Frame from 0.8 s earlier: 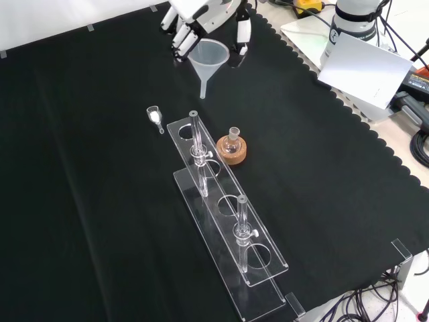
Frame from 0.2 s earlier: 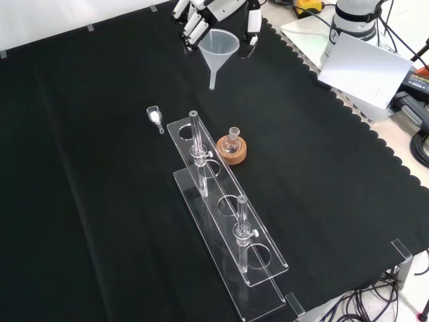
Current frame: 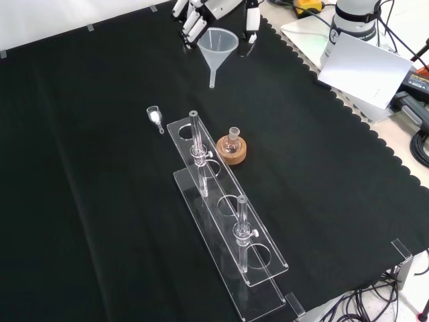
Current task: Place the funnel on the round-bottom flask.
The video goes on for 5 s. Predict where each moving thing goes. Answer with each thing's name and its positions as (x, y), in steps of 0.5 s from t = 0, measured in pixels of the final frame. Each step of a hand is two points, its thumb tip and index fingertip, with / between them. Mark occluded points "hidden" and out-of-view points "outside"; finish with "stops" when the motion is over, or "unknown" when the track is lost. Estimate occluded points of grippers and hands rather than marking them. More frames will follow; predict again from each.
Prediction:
translucent plastic funnel: (217, 51) (214, 47) (237, 88) (242, 99) (241, 102) (238, 106) (236, 109) (233, 112) (232, 115) stops
white five-fingered robot hand: (243, 53)/(188, 52) (240, 50)/(186, 48) (261, 89)/(214, 93) (265, 100)/(220, 105) (264, 103)/(219, 108) (261, 106)/(216, 111) (258, 109)/(214, 114) (255, 112)/(211, 117) (254, 115)/(210, 120) stops

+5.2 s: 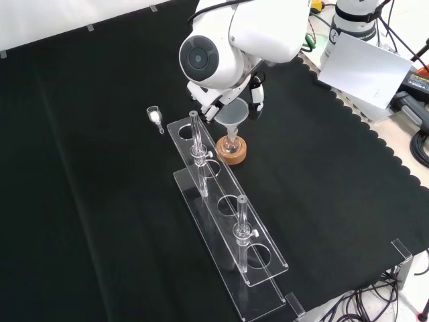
white five-fingered robot hand: (253, 116)/(210, 121) (254, 116)/(210, 122) (254, 117)/(210, 123) (254, 117)/(210, 124) (256, 118)/(209, 125) (257, 118)/(208, 125) (259, 119)/(208, 125) (263, 109)/(206, 115) (268, 100)/(204, 105) (270, 99)/(207, 106) (265, 94)/(202, 101)

